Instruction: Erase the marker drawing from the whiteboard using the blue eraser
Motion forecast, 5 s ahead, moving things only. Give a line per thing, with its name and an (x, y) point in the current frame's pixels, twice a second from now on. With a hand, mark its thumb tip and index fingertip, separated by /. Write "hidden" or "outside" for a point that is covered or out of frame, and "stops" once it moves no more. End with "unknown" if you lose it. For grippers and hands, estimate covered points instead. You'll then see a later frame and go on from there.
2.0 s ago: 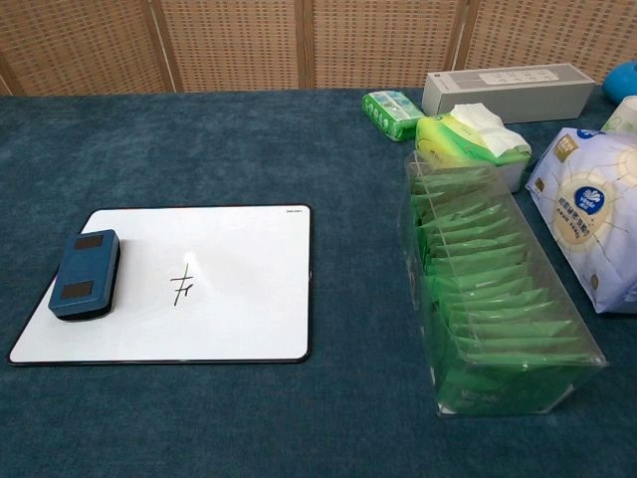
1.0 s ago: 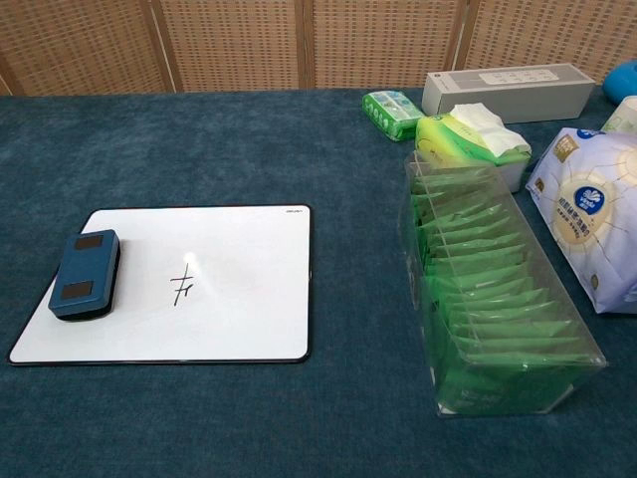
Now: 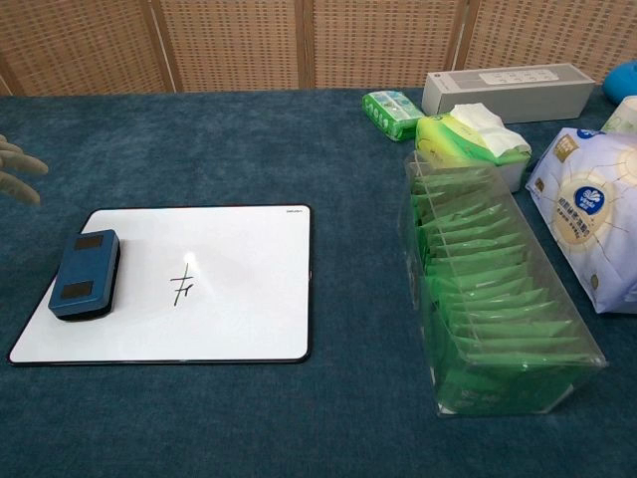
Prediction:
blue eraser: (86, 275) (86, 275) (86, 275) (93, 273) (99, 272) (104, 270) (104, 227) (129, 233) (157, 246) (177, 267) (178, 269)
five-fingered robot hand: (0, 264)/(38, 202) (3, 277)/(85, 218) (47, 277)/(125, 222) (63, 281)/(132, 236) (69, 283)/(121, 248) (75, 282)/(125, 246) (76, 239)/(125, 204) (103, 243)/(151, 211) (132, 255)/(179, 225) (151, 275)/(198, 246) (153, 278)/(200, 249)

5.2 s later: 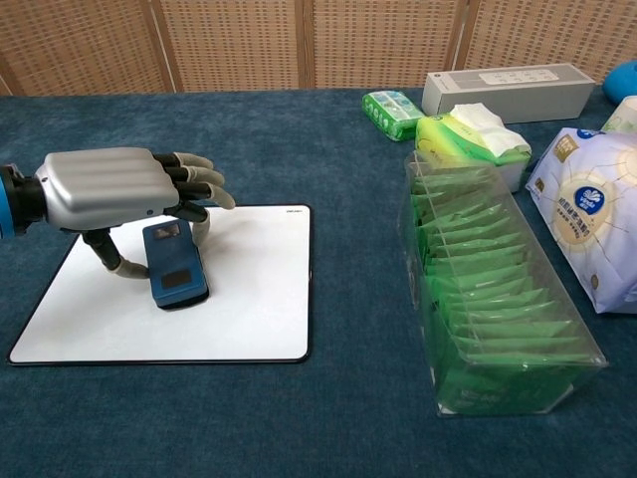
blue eraser: (175, 264) (174, 260) (184, 283) (180, 273) (189, 278) (197, 288) (180, 274) (179, 273) (192, 296) (169, 252) (192, 289)
five-fingered robot hand: (150, 273)/(197, 244) (148, 268)/(195, 239) (156, 290)/(205, 262) (154, 281)/(202, 252) (162, 286)/(212, 257) (169, 296)/(221, 267) (154, 282)/(202, 253) (153, 282)/(201, 254) (164, 304)/(215, 274) (146, 263)/(189, 232) (165, 298)/(215, 268)

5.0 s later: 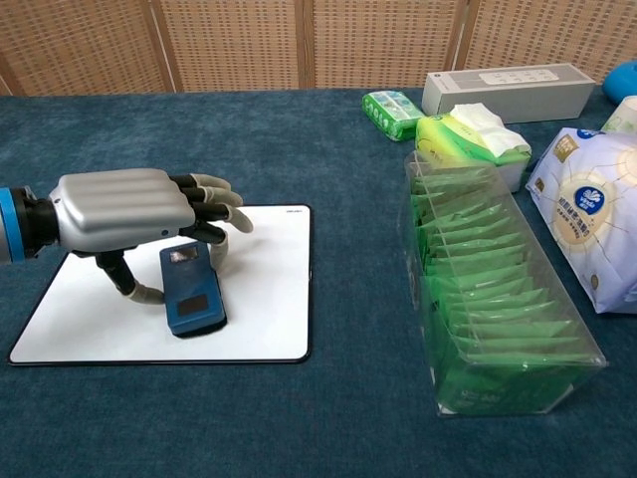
blue eraser: (192, 289) (214, 284) (185, 263) (160, 270) (150, 282) (203, 257) (246, 220) (217, 259) (181, 278) (153, 276) (138, 267)
five-fingered robot hand: (165, 298)/(215, 268) (186, 294)/(237, 262) (161, 273)/(206, 242) (134, 280)/(181, 249) (123, 292)/(172, 260) (177, 267)/(224, 235) (221, 232)/(264, 197) (192, 271)/(237, 237) (156, 289)/(202, 256) (128, 287)/(174, 255) (111, 279)/(159, 245)

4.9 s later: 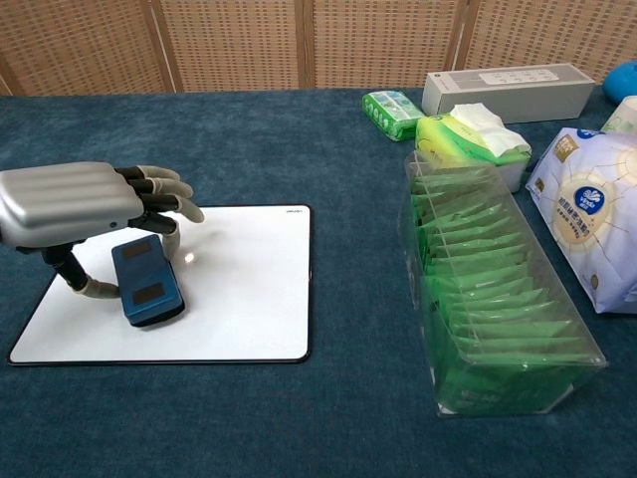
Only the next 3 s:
blue eraser: (147, 281) (92, 218) (16, 194) (2, 212) hidden hidden hidden
five-fingered robot hand: (120, 292)/(168, 259) (65, 233)/(110, 194) (0, 209)/(25, 166) (0, 221)/(0, 182) (0, 225)/(0, 185) outside outside

